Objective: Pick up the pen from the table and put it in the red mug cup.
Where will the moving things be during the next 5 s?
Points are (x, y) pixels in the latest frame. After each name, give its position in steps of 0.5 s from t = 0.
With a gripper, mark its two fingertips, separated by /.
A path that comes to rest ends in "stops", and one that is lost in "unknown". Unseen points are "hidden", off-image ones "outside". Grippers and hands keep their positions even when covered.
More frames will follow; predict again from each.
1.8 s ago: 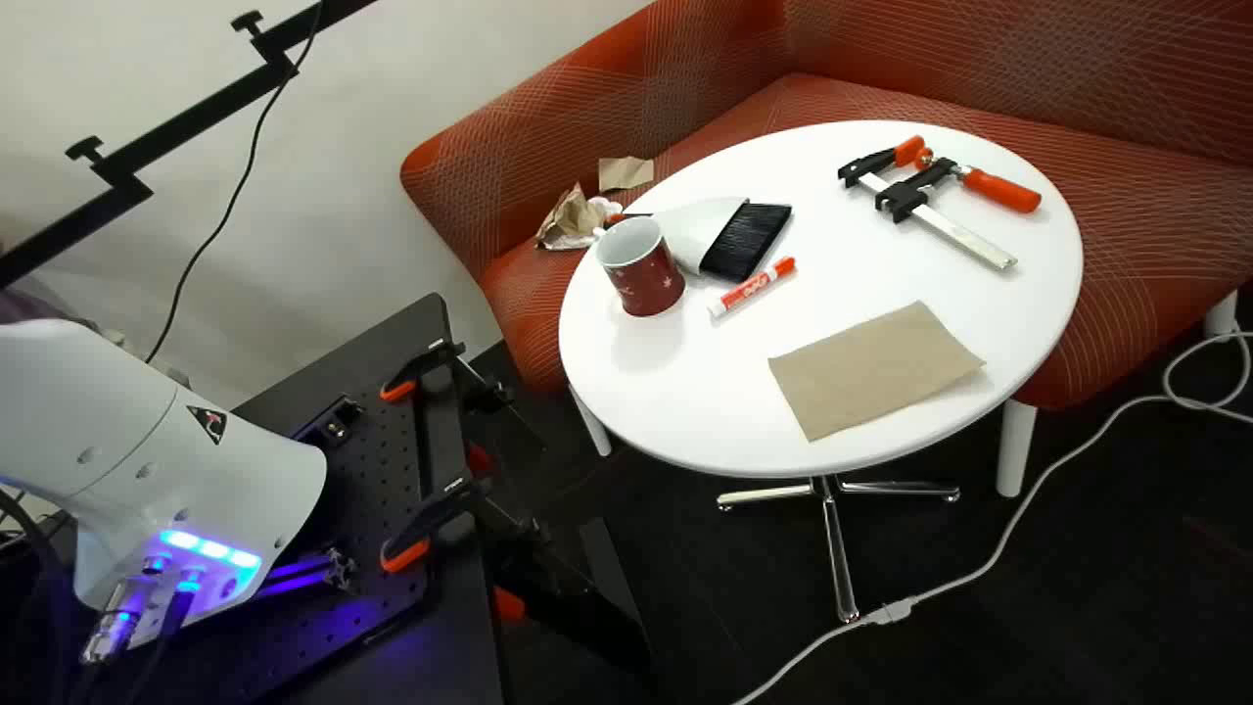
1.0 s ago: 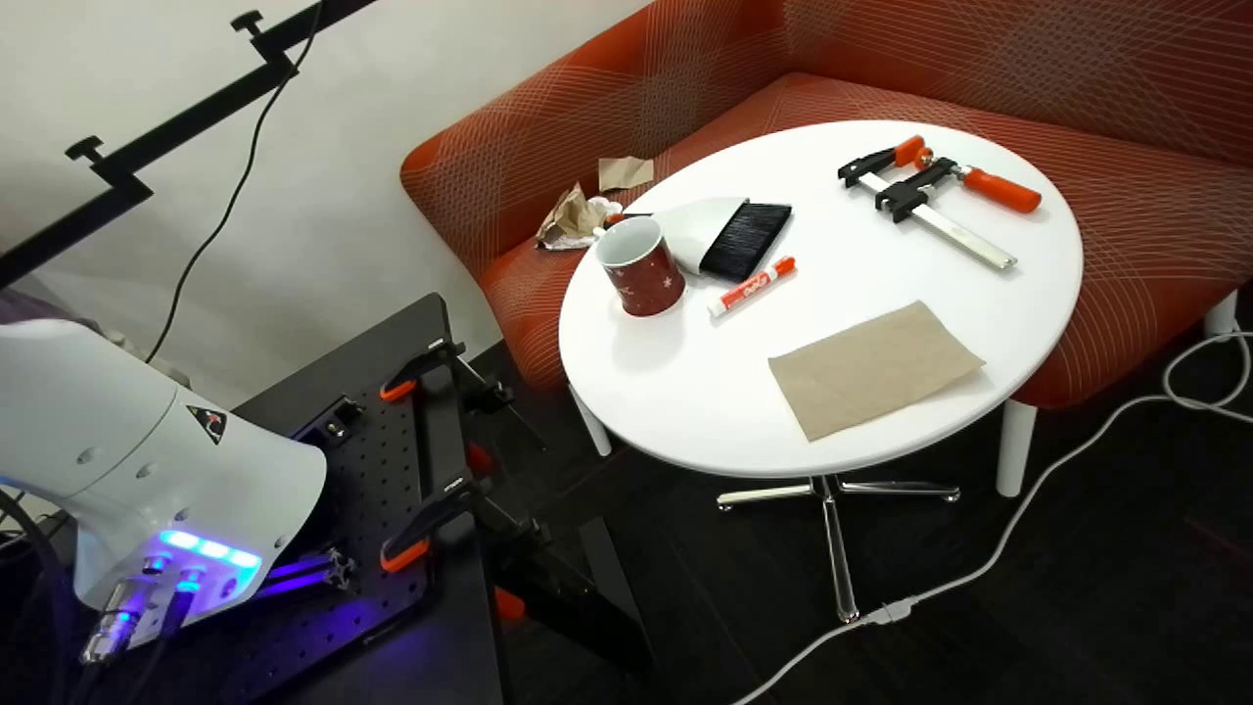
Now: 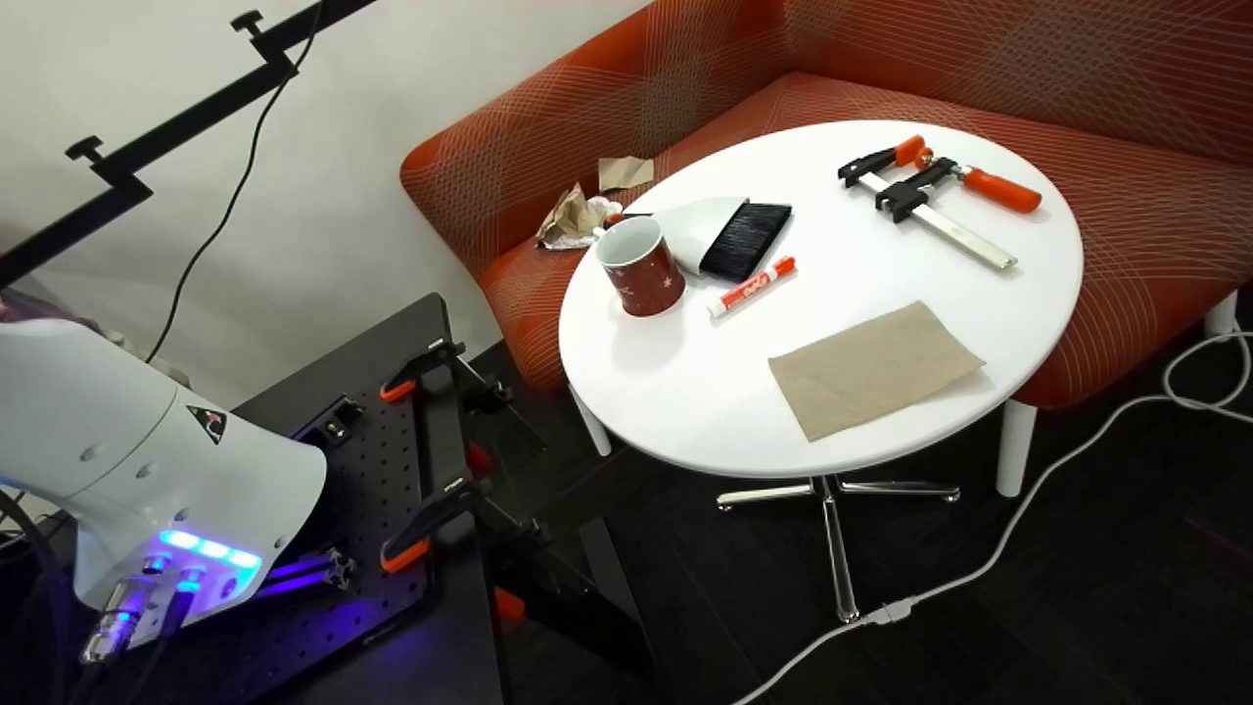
gripper: outside (702, 58)/(652, 24) (702, 77)/(653, 41) (737, 163)/(685, 125) (758, 214)/(708, 178) (774, 247)/(727, 210) (771, 268)/(728, 232) (789, 274)/(748, 238) (805, 292)/(765, 256) (805, 295)/(781, 273) (799, 282)/(791, 274)

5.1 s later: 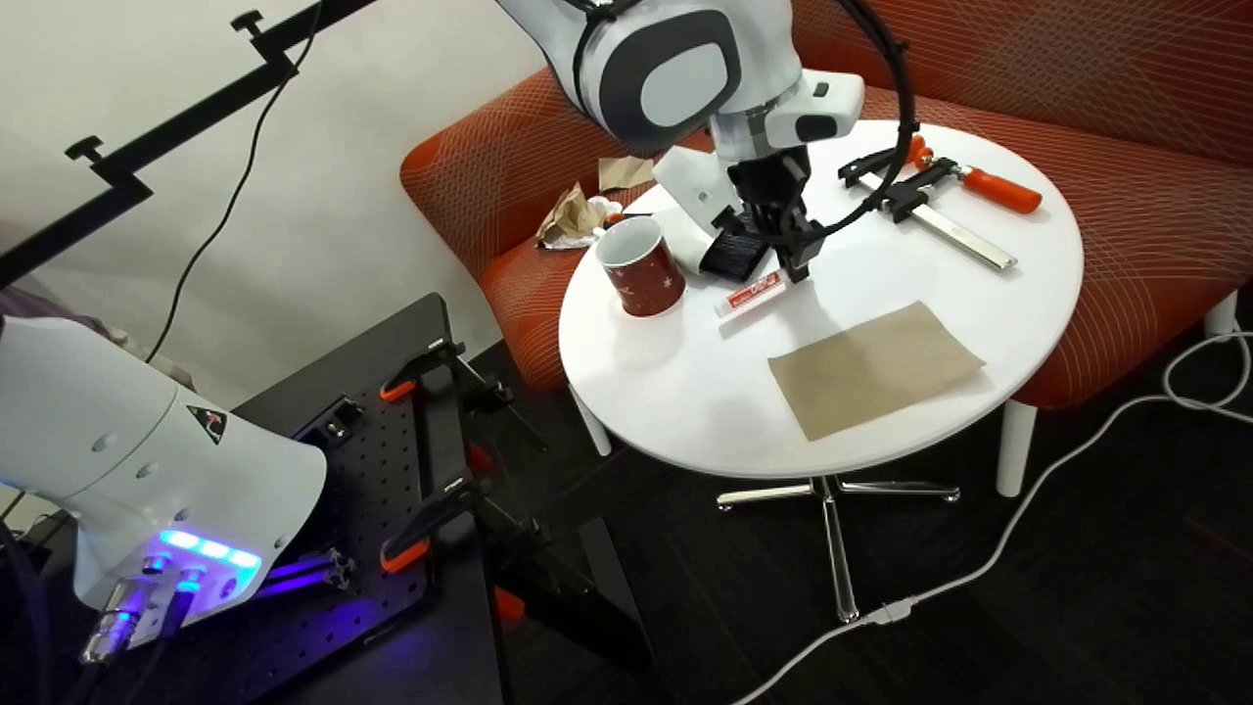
red and white marker pen: (760, 288) (726, 210) (685, 123) (686, 127) (691, 125) (689, 119) (672, 124) (624, 131) (602, 143) (584, 147) (567, 150)
gripper: (800, 276)/(792, 269) (773, 197)/(764, 191) (743, 109)/(732, 104) (742, 113)/(731, 108) (743, 102)/(730, 98) (726, 87)/(710, 84) (694, 97)/(677, 96) (628, 101)/(612, 101) (597, 108)/(581, 109) (577, 103)/(562, 105) (544, 104)/(532, 110)

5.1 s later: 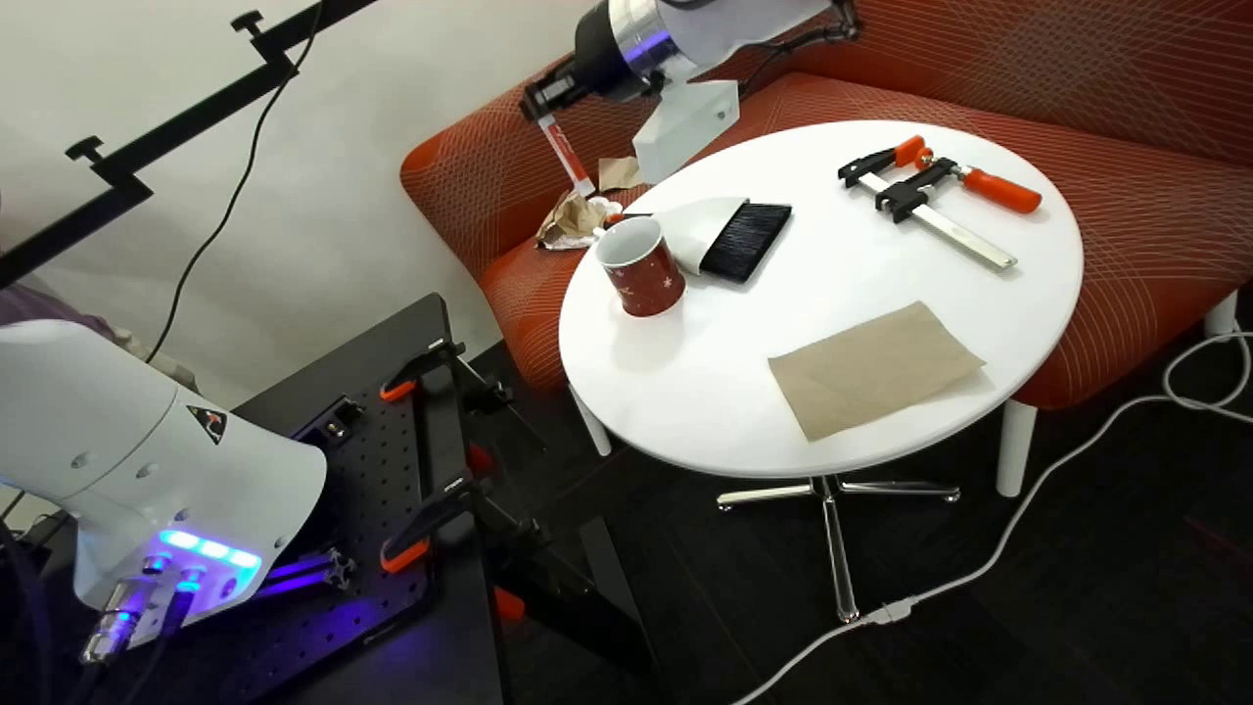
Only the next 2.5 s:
red and white marker pen: (562, 151) (583, 183) (604, 216) (615, 234) (619, 241) (622, 248)
gripper: (541, 108)/(529, 115) (556, 138)/(546, 145) (576, 166)/(566, 173) (604, 208)/(594, 216) (628, 187)/(592, 216) (610, 113)/(562, 155)

